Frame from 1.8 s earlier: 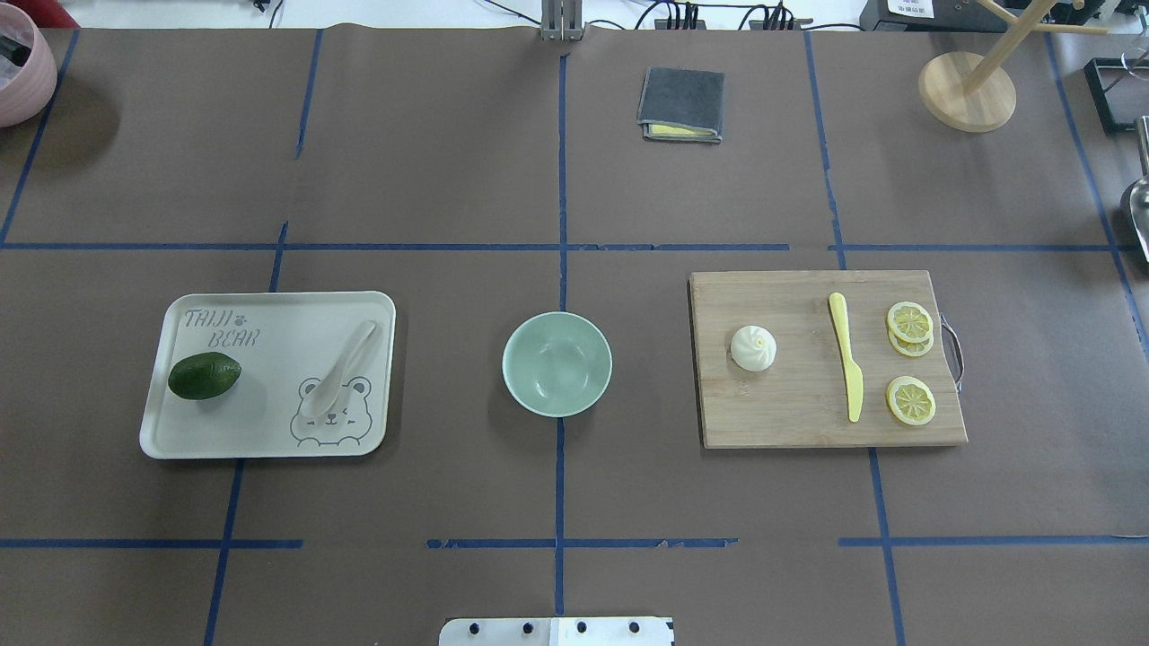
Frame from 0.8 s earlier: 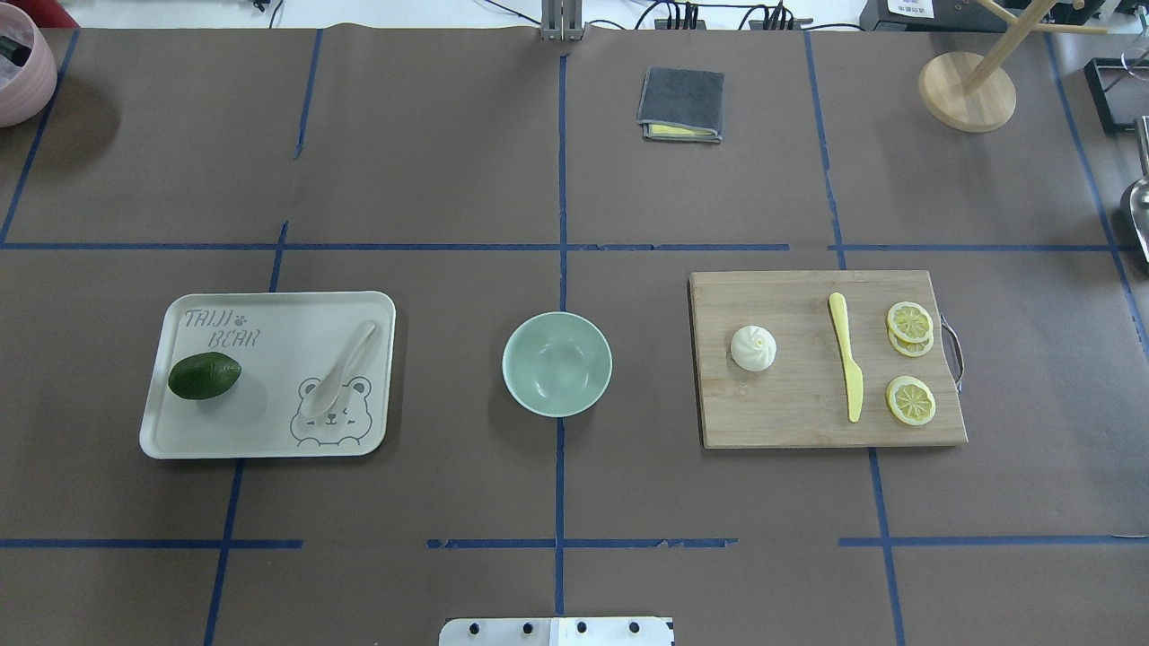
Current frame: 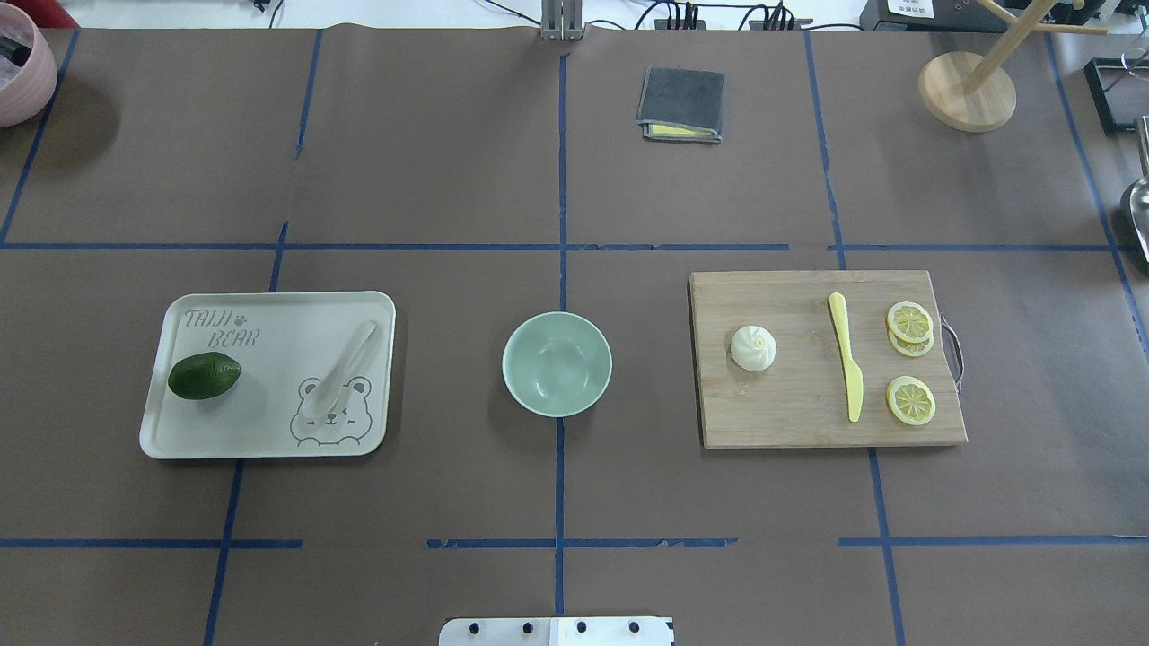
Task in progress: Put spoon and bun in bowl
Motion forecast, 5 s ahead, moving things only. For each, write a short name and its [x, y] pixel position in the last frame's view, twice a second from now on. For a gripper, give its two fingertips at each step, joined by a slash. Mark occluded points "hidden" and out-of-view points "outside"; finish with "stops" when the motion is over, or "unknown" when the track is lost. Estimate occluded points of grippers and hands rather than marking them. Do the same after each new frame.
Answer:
robot's left gripper: outside outside/[20, 129] [143, 168]/[187, 207] [248, 241]/[302, 274] [292, 295]/[346, 325] [310, 323]/[361, 352] [323, 336]/[365, 359] [335, 344]/[367, 361] [337, 347]/[366, 362] [347, 347]/[357, 353] [362, 330]/[372, 334]

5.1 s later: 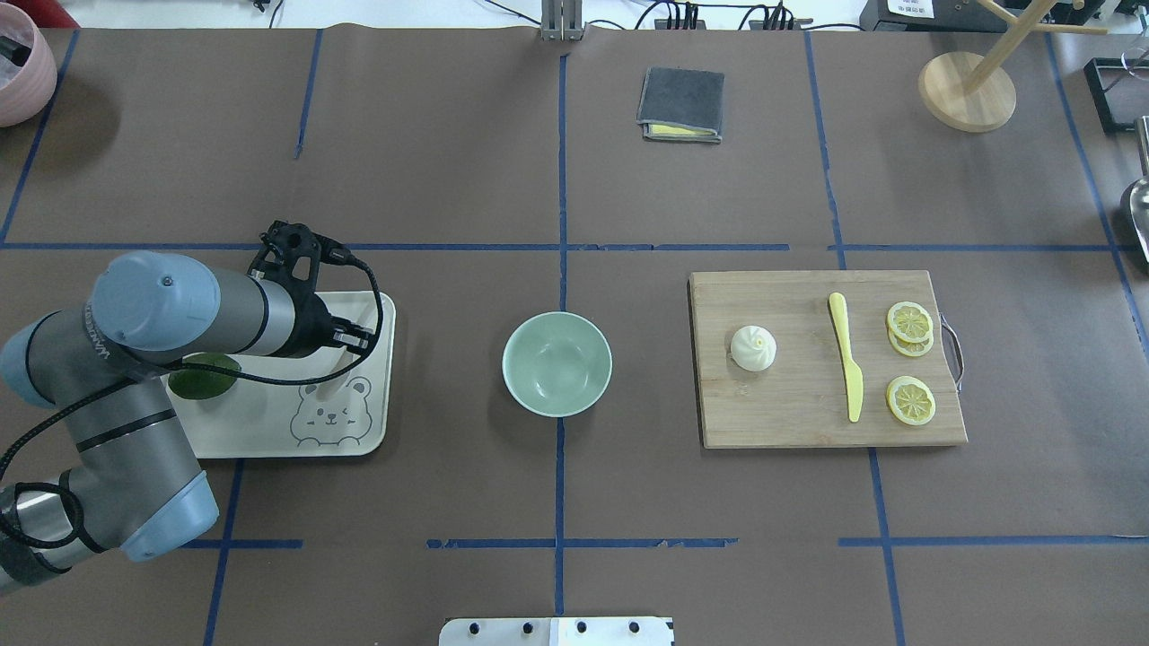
white ceramic spoon: [348, 346] [453, 312] [495, 322] [530, 337] [551, 346] stops
robot's left gripper: [372, 321]/[382, 324] [456, 287]/[468, 285] [538, 335]/[550, 331] [544, 353]/[561, 348] [488, 319]/[552, 316] [317, 192]/[384, 223] [88, 152]/[154, 176] outside outside stops
robot's right gripper: outside outside outside outside outside outside [1141, 178]/outside [1015, 202]/[1069, 191] [856, 262]/[920, 250] [728, 320]/[792, 308] [713, 332]/[773, 320]

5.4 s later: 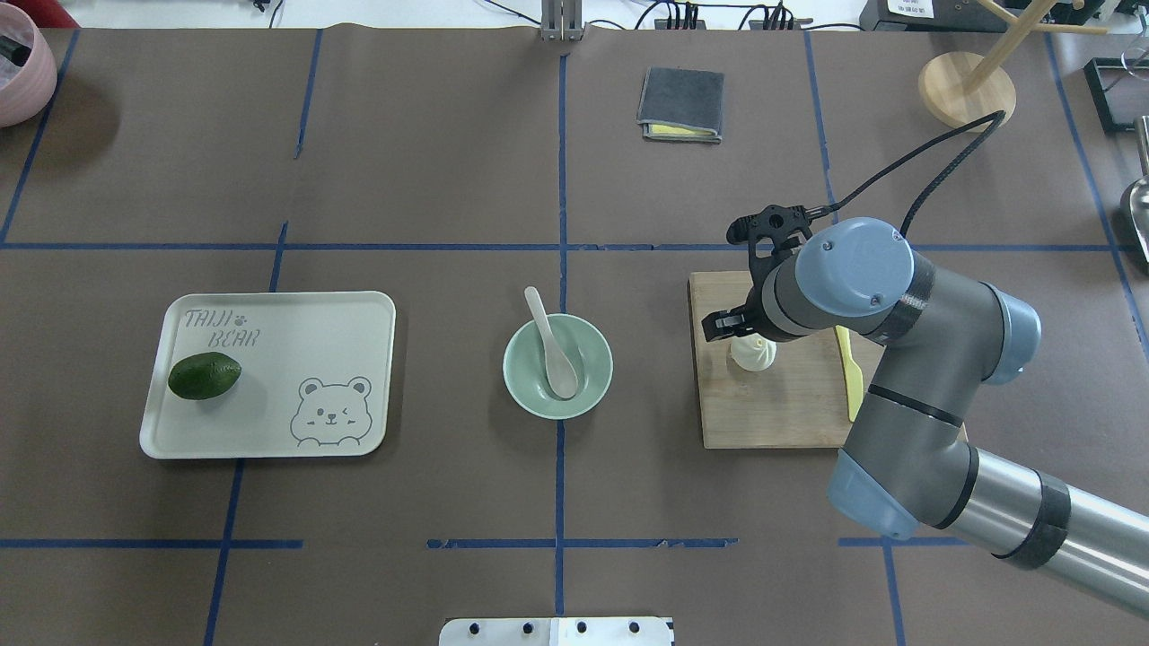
white steamed bun: [752, 348] [756, 349] [748, 349] [707, 349] [646, 352] [604, 370] [561, 388] stops
robot's right gripper: [726, 335]/[783, 324] [739, 339]/[783, 330] [754, 335]/[760, 334] [690, 329]/[695, 329] [583, 345]/[587, 345] [557, 363]/[592, 365] [557, 334]/[631, 334] [736, 205]/[811, 193] [975, 115]/[1046, 88] outside outside

